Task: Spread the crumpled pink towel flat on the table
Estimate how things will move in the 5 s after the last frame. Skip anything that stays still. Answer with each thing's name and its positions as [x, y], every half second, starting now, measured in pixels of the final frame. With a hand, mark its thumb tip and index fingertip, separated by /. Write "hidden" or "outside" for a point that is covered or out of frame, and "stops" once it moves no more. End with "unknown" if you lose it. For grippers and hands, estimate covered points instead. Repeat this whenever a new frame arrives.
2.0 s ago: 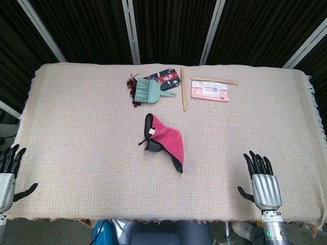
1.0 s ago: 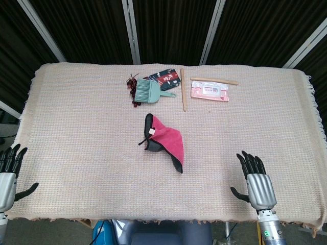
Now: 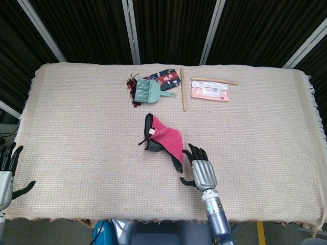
pink towel with black trim: [166, 140] [166, 140] [166, 140] [166, 140] [167, 139] [167, 138] [169, 137] [169, 127] [166, 120] [178, 112] [185, 112]
left robot hand: [35, 182]/[22, 146] [36, 182]/[25, 147] [37, 182]/[26, 147] [38, 182]/[26, 147] [38, 183]/[27, 148] [38, 182]/[26, 148] [40, 180]/[29, 145] [54, 169]/[44, 133] [68, 160]/[60, 125] [73, 156]/[65, 121] [89, 152]/[82, 116]
right robot hand: [181, 178]/[183, 151] [176, 176]/[182, 145] [175, 171]/[182, 141] [184, 168]/[186, 150] [187, 167]/[187, 156] [188, 160]/[188, 150] [192, 139]/[189, 128] [182, 117]/[180, 107] [175, 99]/[173, 88] [180, 86]/[178, 75] [182, 88]/[181, 77]

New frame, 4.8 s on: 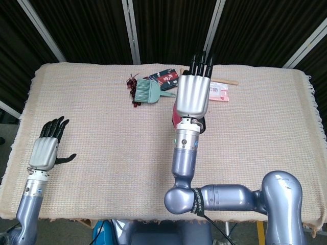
pink towel with black trim: [188, 111] [181, 113] [170, 112] [161, 111] [158, 109] [158, 109] [161, 110] [162, 111] [161, 112] stops
left robot hand: [76, 155]/[69, 120] [109, 147]/[103, 111] [128, 143]/[123, 106] [144, 140]/[141, 101] [153, 139]/[146, 98] [155, 137]/[147, 98] [156, 141]/[150, 101] [158, 140]/[153, 100] [155, 132]/[145, 95] [152, 127]/[138, 94] [147, 136]/[136, 103]
right robot hand: [186, 86]/[184, 75] [177, 92]/[176, 81] [166, 88]/[165, 76] [156, 85]/[155, 73] [153, 86]/[152, 75] [155, 86]/[153, 75] [156, 88]/[154, 76] [155, 90]/[154, 79] [157, 91]/[155, 80] stops

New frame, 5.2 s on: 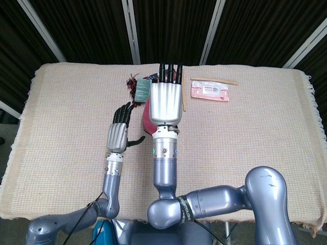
pink towel with black trim: [159, 115] [160, 116] [160, 116] [158, 116] [159, 116] [157, 117] [157, 118] [152, 116] [146, 112] [142, 111] [139, 108]
left robot hand: [145, 137]/[134, 105] [152, 133]/[141, 102] [151, 132]/[141, 100] [146, 125]/[135, 92] [153, 139]/[145, 106] [153, 140]/[144, 106] [147, 131]/[139, 96] [136, 121]/[127, 82] [126, 111]/[113, 71] [120, 108]/[114, 75] [116, 107]/[116, 84]
right robot hand: [156, 93]/[154, 82] [152, 94]/[151, 83] [155, 94]/[153, 83] [157, 94]/[155, 84] [151, 95]/[150, 84] [149, 95]/[147, 84] [155, 96]/[154, 85] [161, 97]/[160, 86] [162, 99]/[162, 88] [161, 100]/[161, 89] [161, 101]/[161, 90]

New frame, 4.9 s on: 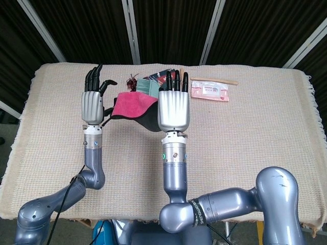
pink towel with black trim: [140, 109] [137, 107] [136, 106] [136, 107] [140, 107] [149, 107] [160, 99] [163, 103] [159, 122] [160, 137] [161, 141]
left robot hand: [117, 108]/[117, 84] [112, 106]/[114, 86] [109, 105]/[112, 87] [106, 107]/[110, 89] [106, 108]/[111, 89] [117, 105]/[120, 90] [134, 102]/[134, 84] [141, 112]/[141, 100] [136, 133]/[137, 119] [131, 150]/[133, 137] [132, 158]/[134, 147]
right robot hand: [161, 101]/[161, 90] [161, 102]/[160, 91] [160, 104]/[160, 93] [164, 105]/[164, 94] [173, 105]/[174, 95] [180, 96]/[180, 87] [179, 78]/[180, 68] [182, 90]/[183, 82] [186, 115]/[187, 107] [194, 133]/[194, 125] [197, 142]/[197, 134]

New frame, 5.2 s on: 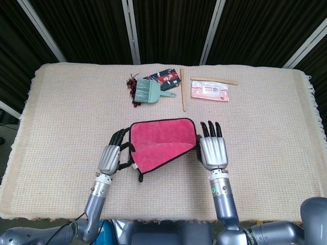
pink towel with black trim: [161, 142] [162, 144] [165, 148] [165, 148] [165, 148] [165, 148] [165, 148] [165, 148] [165, 148] [165, 150] [164, 153]
left robot hand: [132, 162]/[134, 151] [133, 162]/[135, 151] [131, 169]/[132, 142] [114, 165]/[123, 145] [109, 181]/[121, 160] [119, 187]/[131, 171] [133, 186]/[141, 177] [140, 183]/[151, 171] [138, 184]/[149, 173] [133, 194]/[145, 181] [129, 200]/[142, 187]
right robot hand: [198, 145]/[198, 137] [197, 152]/[196, 141] [198, 162]/[193, 136] [202, 162]/[198, 136] [227, 172]/[227, 146] [239, 178]/[241, 151] stops

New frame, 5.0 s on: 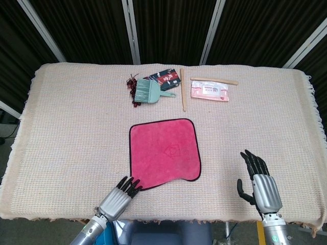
left robot hand: [129, 200]/[142, 187] [126, 203]/[139, 190] [121, 205]/[134, 182] [102, 202]/[111, 168] [78, 196]/[79, 158] [79, 196]/[81, 159] [80, 195]/[81, 159] [81, 196]/[82, 160] [81, 197]/[83, 161] stops
right robot hand: [239, 180]/[241, 153] [238, 181]/[240, 154] [236, 182]/[236, 155] [228, 190]/[224, 165] [212, 205]/[203, 181] [202, 204]/[193, 182] [195, 203]/[185, 181] [191, 202]/[182, 181] [191, 206]/[181, 185] [193, 209]/[182, 188] [195, 206]/[184, 185]

